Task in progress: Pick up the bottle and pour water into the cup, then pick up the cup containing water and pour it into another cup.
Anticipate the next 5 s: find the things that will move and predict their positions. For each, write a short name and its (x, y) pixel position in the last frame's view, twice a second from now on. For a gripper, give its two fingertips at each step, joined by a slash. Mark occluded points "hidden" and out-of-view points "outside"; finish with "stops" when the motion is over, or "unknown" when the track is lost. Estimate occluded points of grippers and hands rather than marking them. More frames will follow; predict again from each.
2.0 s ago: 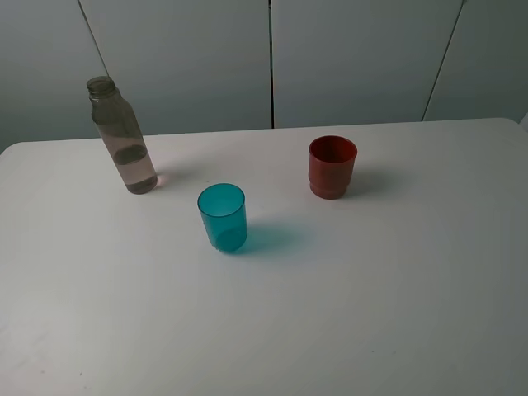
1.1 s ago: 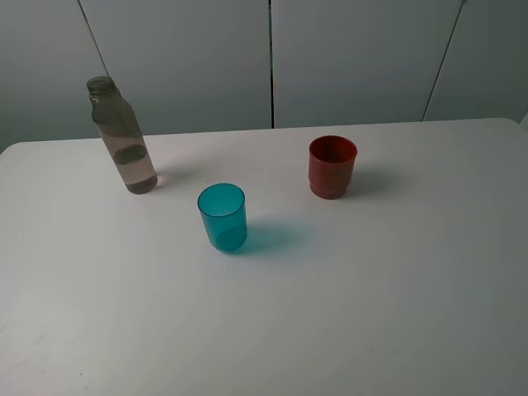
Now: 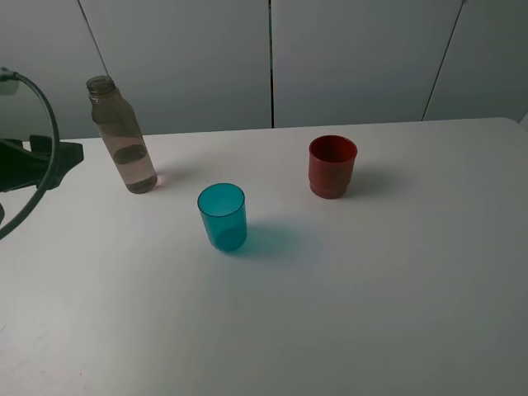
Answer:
translucent gray bottle: (123, 137) (123, 137) (123, 137) (123, 136) (124, 135) (124, 134) (124, 134) (125, 134) (126, 130) (132, 117) (133, 146)
black robot gripper: (83, 152)/(51, 142) (101, 142)/(45, 130) (112, 142)/(59, 132) (121, 126)/(72, 120) (132, 120)/(86, 115) (144, 127)/(99, 120) (156, 137)/(111, 129) (153, 134)/(114, 129) (155, 131)/(116, 125) (164, 127)/(126, 114) (164, 164)/(129, 139)

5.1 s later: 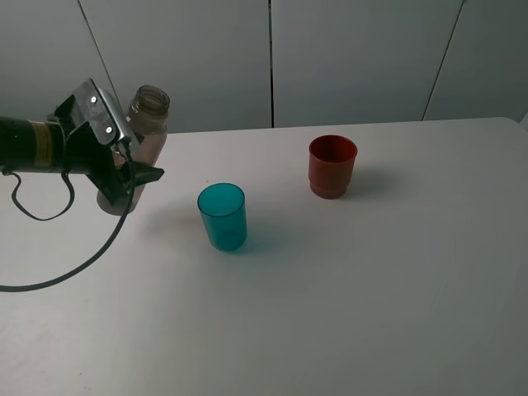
translucent gray bottle: (134, 153) (134, 171) (134, 179) (134, 168) (145, 164) (143, 162) (143, 162) (144, 158) (147, 151) (146, 148) (148, 143)
black robot gripper: (164, 172)/(130, 145) (161, 195)/(136, 156) (156, 205)/(141, 160) (152, 192)/(144, 146) (158, 186)/(158, 143) (153, 183)/(160, 143) (152, 183)/(162, 144) (154, 179)/(163, 140) (156, 172)/(167, 134) (154, 169)/(167, 134) (155, 163)/(170, 129)

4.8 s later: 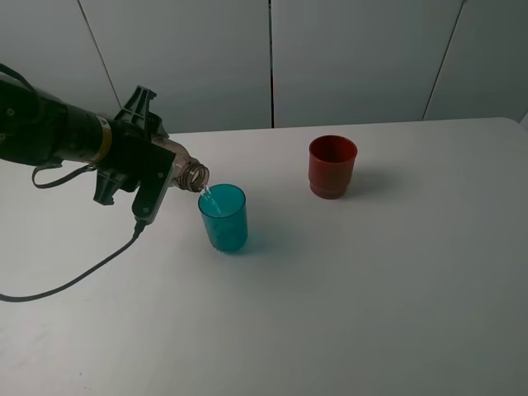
translucent gray bottle: (146, 148) (151, 138) (150, 138) (150, 137) (151, 131) (153, 127) (155, 128) (158, 130) (162, 126) (166, 121) (169, 125)
black robot gripper: (153, 168)/(167, 134) (156, 158)/(173, 124) (154, 157)/(175, 125) (153, 156)/(176, 126) (153, 148)/(178, 119) (154, 144)/(181, 116) (155, 144)/(184, 117) (157, 144)/(188, 119) (160, 140)/(193, 117) (163, 133)/(198, 113) (165, 136)/(201, 118)

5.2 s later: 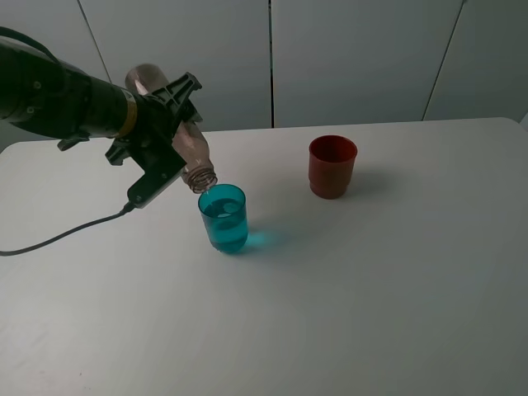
translucent gray bottle: (170, 126) (179, 125) (152, 111) (114, 114) (130, 143) stops
black robot gripper: (166, 137)/(202, 120) (190, 146)/(198, 108) (180, 132)/(150, 100) (148, 122)/(107, 109) (161, 144)/(121, 135) (160, 141)/(119, 132) (151, 100)/(102, 84) (132, 25)/(85, 18) (145, 37)/(97, 30) (179, 103)/(130, 86) (193, 191)/(153, 169)

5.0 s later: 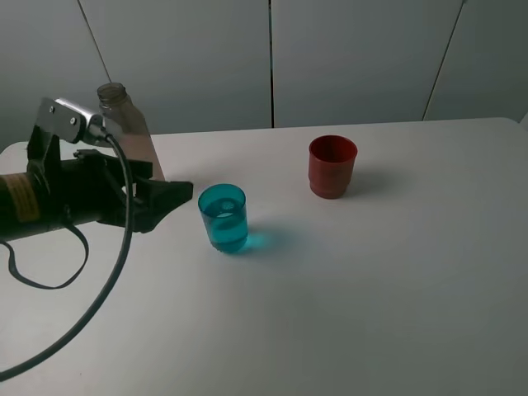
translucent teal cup: (224, 218) (224, 218) (224, 218) (224, 218) (228, 218) (228, 217) (229, 216) (231, 214) (234, 212) (233, 202) (228, 168)
black robot gripper: (193, 191)/(153, 169) (195, 241)/(161, 209) (213, 256)/(185, 218) (229, 252)/(201, 215) (241, 245)/(211, 209) (251, 233)/(216, 200) (255, 231)/(221, 199) (256, 235)/(225, 202) (255, 234)/(226, 203) (255, 225)/(225, 193) (252, 191)/(221, 157)

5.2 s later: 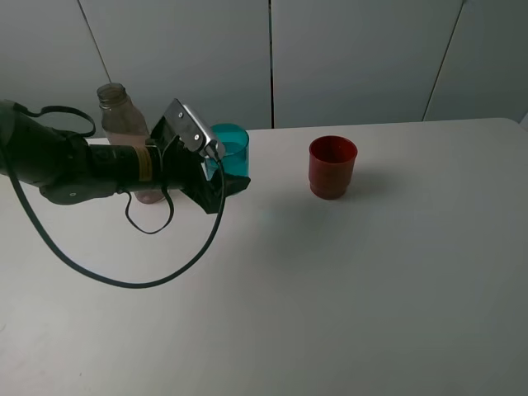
translucent teal cup: (226, 157) (245, 101) (256, 78) (264, 84) (284, 99) (293, 115) (298, 115) (303, 115) stops
black robot gripper: (251, 181)/(220, 146) (270, 125)/(239, 92) (279, 105)/(251, 70) (281, 113)/(260, 73) (293, 125)/(280, 86) (297, 141)/(290, 100) (301, 142)/(298, 99) (305, 142)/(305, 98) (305, 142)/(309, 97) stops

